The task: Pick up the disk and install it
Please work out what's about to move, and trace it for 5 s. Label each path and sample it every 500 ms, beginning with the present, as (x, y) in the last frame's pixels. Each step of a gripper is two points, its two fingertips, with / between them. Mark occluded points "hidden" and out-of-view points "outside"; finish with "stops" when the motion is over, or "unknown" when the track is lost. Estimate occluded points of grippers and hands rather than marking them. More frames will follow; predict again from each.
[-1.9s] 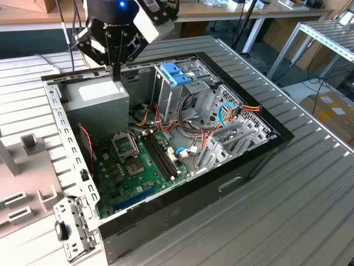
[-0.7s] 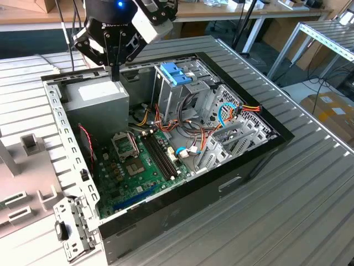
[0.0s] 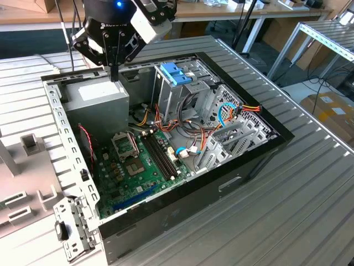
gripper: (116, 82)/(116, 82) (116, 82)/(115, 82) (115, 83)/(115, 83) (114, 83)/(114, 83) (114, 83)/(114, 83) (113, 83)/(113, 83) (112, 83)/(112, 83) (111, 83)/(111, 84) (110, 84)/(110, 84) stops

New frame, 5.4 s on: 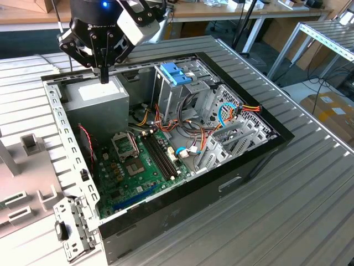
gripper: (107, 84)/(107, 85) (106, 85)/(106, 85) (105, 85)/(105, 85) (104, 85)/(104, 85) (103, 85)/(103, 85) (102, 86)/(102, 86) (101, 86)/(101, 86) (100, 86)/(100, 86) (99, 86)/(99, 86) stops

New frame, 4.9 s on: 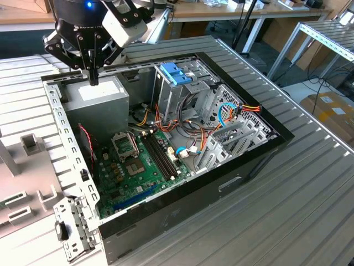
gripper: (97, 87)/(97, 87) (96, 87)/(95, 87) (94, 88)/(94, 88) (93, 88)/(93, 88) (92, 88)/(91, 88) (90, 89)/(90, 89) (89, 89)/(88, 89) (87, 89)/(87, 89) (86, 90)/(85, 90) (84, 90)/(84, 90) (83, 90)/(83, 90)

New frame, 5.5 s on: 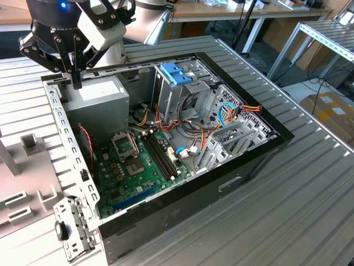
gripper: (81, 91)/(81, 91) (80, 91)/(79, 91) (78, 91)/(78, 91) (77, 92)/(76, 92) (75, 92)/(75, 92) (74, 92)/(73, 93) (73, 93)/(72, 93) (71, 93)/(71, 93) (70, 93)/(70, 93) stops

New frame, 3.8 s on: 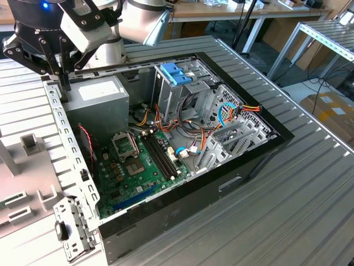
gripper: (71, 93)/(70, 93) (69, 94)/(69, 94) (68, 94)/(68, 94) (67, 94)/(67, 94) (66, 94)/(65, 95) (64, 95)/(64, 95) (62, 95)/(62, 95) (60, 96)/(60, 96) (58, 96)/(58, 96) (57, 97)/(56, 97) (55, 97)/(54, 97)

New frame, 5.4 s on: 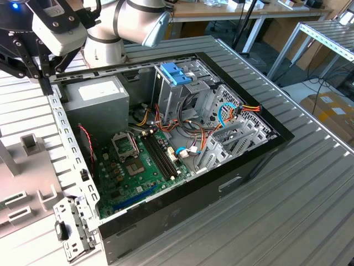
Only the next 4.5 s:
gripper: (53, 97)/(53, 97) (51, 98)/(51, 98) (49, 98)/(48, 99) (47, 99)/(47, 99) (46, 99)/(45, 99) (44, 100)/(44, 100) (43, 100)/(42, 100) (40, 101)/(40, 101) (37, 101)/(37, 101) (35, 102)/(35, 102)

